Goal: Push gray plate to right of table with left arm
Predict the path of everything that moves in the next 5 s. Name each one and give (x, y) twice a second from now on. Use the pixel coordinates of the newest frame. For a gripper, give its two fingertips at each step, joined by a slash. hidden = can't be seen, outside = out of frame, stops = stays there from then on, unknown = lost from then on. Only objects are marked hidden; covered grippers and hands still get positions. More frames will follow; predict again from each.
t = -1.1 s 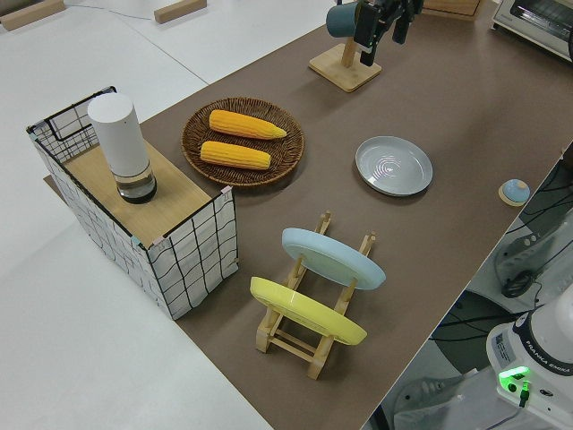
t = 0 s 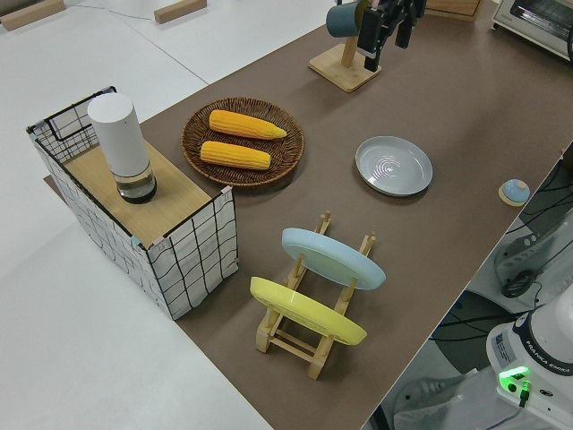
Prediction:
gray plate: (394, 166) (394, 166) (394, 166) (394, 166) (394, 166) (396, 164) (398, 162) (409, 152) (437, 123) (455, 104) (463, 97)
black robot gripper: (371, 70)/(401, 47) (363, 101)/(392, 77) (358, 150)/(384, 126) (360, 179)/(384, 155) (365, 201)/(388, 178) (371, 201)/(388, 183) (377, 192)/(386, 182) (392, 176)/(395, 171) (425, 146)/(428, 141) (446, 127)/(452, 119) (455, 120)/(465, 107)

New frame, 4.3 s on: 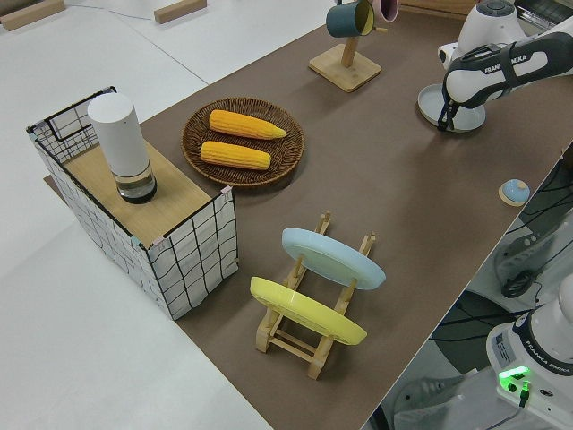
gray plate: (451, 107) (459, 100) (468, 93) (475, 86) stops
black robot gripper: (442, 130)/(446, 125) (451, 123)/(459, 112) (460, 116)/(472, 100) (467, 109)/(482, 88) (449, 106)/(464, 85) (430, 103)/(446, 82) (410, 101)/(427, 80) (380, 109)/(401, 86) (362, 109)/(386, 85) (356, 101)/(382, 79) (348, 94)/(377, 72)

